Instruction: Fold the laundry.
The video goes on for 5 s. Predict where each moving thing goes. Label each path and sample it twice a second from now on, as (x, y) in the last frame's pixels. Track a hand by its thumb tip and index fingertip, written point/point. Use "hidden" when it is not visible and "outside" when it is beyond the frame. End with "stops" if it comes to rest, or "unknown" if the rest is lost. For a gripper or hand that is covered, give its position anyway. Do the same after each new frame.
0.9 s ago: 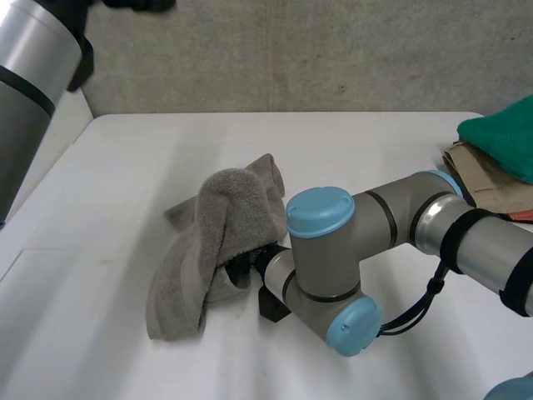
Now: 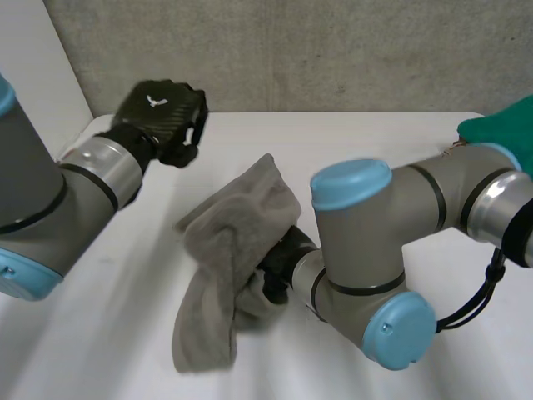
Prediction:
gray towel: (235, 257) (261, 287) (296, 288) (275, 219) (292, 217) (310, 234) (310, 234) (310, 234) (310, 234) (319, 236) (320, 126)
left robot hand: (190, 153)/(202, 112) (173, 227)/(196, 159) (216, 306)/(236, 242) (205, 183)/(214, 151) (204, 213)/(214, 191) (195, 226)/(221, 182) (185, 201)/(221, 145) (181, 205)/(219, 150) (177, 208)/(217, 155) (209, 212)/(250, 177) (155, 88)/(170, 68)
right robot hand: (278, 299)/(252, 268) (306, 280)/(278, 250) (326, 217)/(290, 151) (337, 153)/(320, 110) (356, 203)/(339, 165) (399, 246)/(360, 195) (416, 233)/(373, 185) (408, 221)/(376, 188) (400, 210)/(380, 192) (422, 203)/(405, 188) (468, 59)/(461, 44)

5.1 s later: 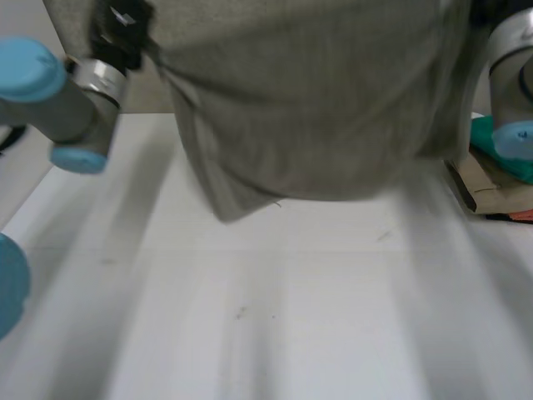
gray towel: (320, 99) (282, 186) (274, 206) (273, 207) (273, 207) (274, 207) (276, 205) (279, 202) (281, 198) (287, 244) (262, 43)
left robot hand: (140, 57)/(147, 40) (127, 205)/(133, 189) (113, 237)/(133, 196) (106, 240)/(133, 187) (104, 244)/(131, 192) (105, 245)/(130, 197) (117, 237)/(137, 201) (129, 230)/(143, 205) (137, 221)/(147, 206) (96, 293)/(112, 277) outside
right robot hand: (478, 23)/(473, 8) (425, 211)/(410, 186) (420, 249)/(390, 208) (421, 254)/(391, 210) (418, 264)/(399, 223) (417, 270)/(406, 233) (417, 263)/(407, 232) (418, 256)/(409, 232) (420, 249)/(411, 230) (481, 309)/(454, 285) (487, 6)/(479, 1)

